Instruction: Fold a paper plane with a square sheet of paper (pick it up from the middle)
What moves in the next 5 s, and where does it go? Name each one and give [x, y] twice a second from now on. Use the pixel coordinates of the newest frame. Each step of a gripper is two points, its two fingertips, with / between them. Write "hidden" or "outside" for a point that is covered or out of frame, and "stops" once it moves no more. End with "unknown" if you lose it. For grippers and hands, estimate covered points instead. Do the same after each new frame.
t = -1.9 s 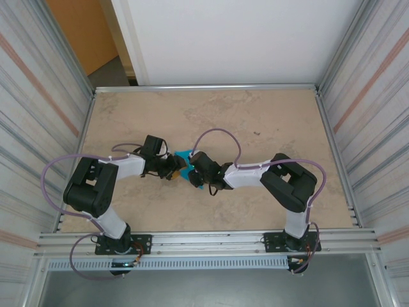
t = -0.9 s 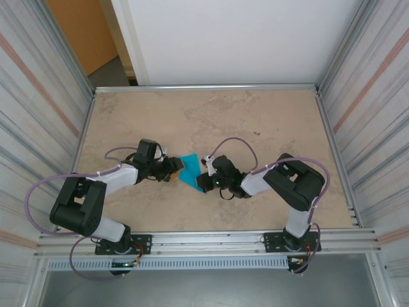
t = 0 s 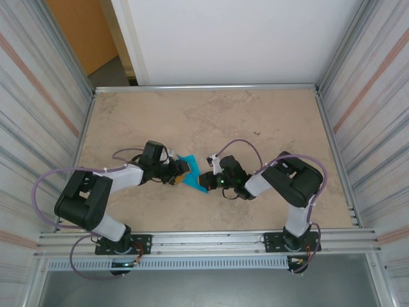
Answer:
robot's right gripper: [197, 178]/[197, 178] [198, 178]/[198, 178] [198, 178]/[198, 178] [198, 178]/[199, 178] [198, 178]/[199, 178] [197, 178]/[198, 178] [200, 175]/[206, 176] [201, 176]/[205, 177] [199, 178]/[202, 179] stops

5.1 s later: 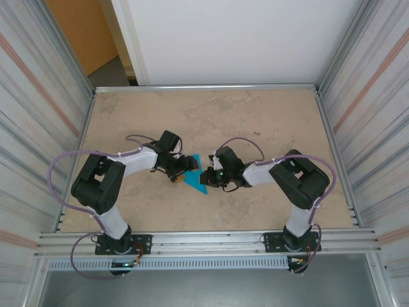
robot's left gripper: [185, 178]/[197, 171] [186, 175]/[198, 169] [192, 166]/[198, 162] [197, 169]/[201, 166] [201, 168]/[205, 165] [201, 167]/[205, 164] [200, 164]/[203, 162] [193, 166]/[197, 163] [192, 173]/[196, 171] [194, 175]/[201, 172] [193, 175]/[202, 172]
robot's right gripper: [199, 181]/[201, 181] [200, 181]/[201, 181] [201, 180]/[202, 181] [200, 180]/[202, 181] [199, 179]/[202, 180] [202, 180]/[203, 180] [203, 180]/[203, 180] [203, 180]/[203, 181] [208, 183]/[208, 183] [208, 183]/[208, 183] [209, 180]/[213, 182]

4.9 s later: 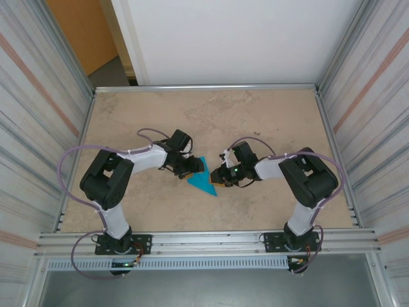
robot's right gripper: [209, 181]/[212, 182] [210, 184]/[213, 184] [213, 187]/[214, 188] [213, 188]/[215, 188] [213, 191]/[215, 191] [213, 192]/[215, 192] [213, 193]/[217, 193] [210, 191]/[215, 190] stops

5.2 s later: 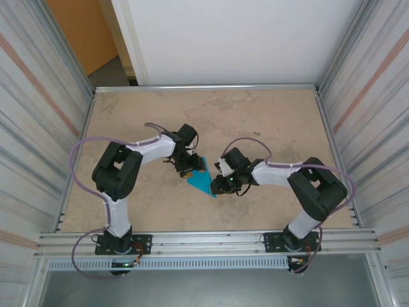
robot's left gripper: [192, 178]/[202, 175] [191, 179]/[201, 176] [191, 180]/[201, 176] [191, 180]/[201, 176] [191, 180]/[201, 176] [191, 178]/[201, 175] [189, 161]/[198, 158] [201, 172]/[203, 171] stops
robot's right gripper: [212, 191]/[216, 191] [209, 185]/[211, 185] [205, 186]/[207, 186] stops

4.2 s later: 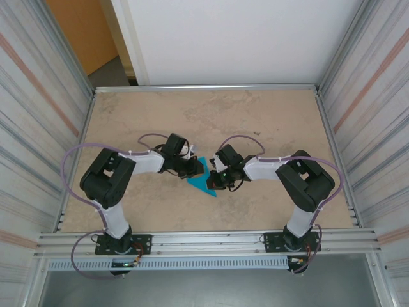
robot's right gripper: [208, 187]/[208, 187] [208, 187]/[208, 187] [205, 184]/[208, 185] [204, 180]/[205, 180] [204, 182]/[205, 182] [210, 188]/[211, 188] [212, 189]/[215, 189] [215, 190]/[219, 190] [216, 192]/[216, 192] [215, 187]/[218, 187] [209, 189]/[210, 189]

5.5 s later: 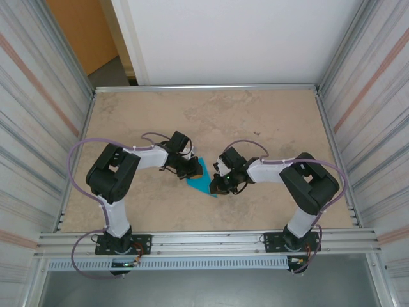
teal folded paper: [199, 177] [199, 177] [199, 177] [199, 177] [198, 177] [198, 176] [199, 176] [199, 176] [199, 159] [197, 149] [193, 146]
robot's left gripper: [201, 176]/[202, 175] [201, 176]/[202, 176] [202, 176]/[203, 176] [201, 175]/[202, 174] [196, 170]/[197, 169] [181, 155]/[183, 154] [168, 152]/[176, 147] [172, 172]/[179, 165] [180, 164]/[187, 158] [194, 151]/[199, 148] [196, 148]/[200, 146]
robot's right gripper: [210, 193]/[211, 193] [213, 196]/[215, 196] [208, 187]/[210, 187] [210, 190]/[211, 190] [210, 190]/[211, 190] [209, 189]/[211, 189] [207, 166]/[214, 167] [203, 170]/[206, 170] [205, 156]/[205, 156] [202, 143]/[202, 143] [201, 139]/[202, 140]

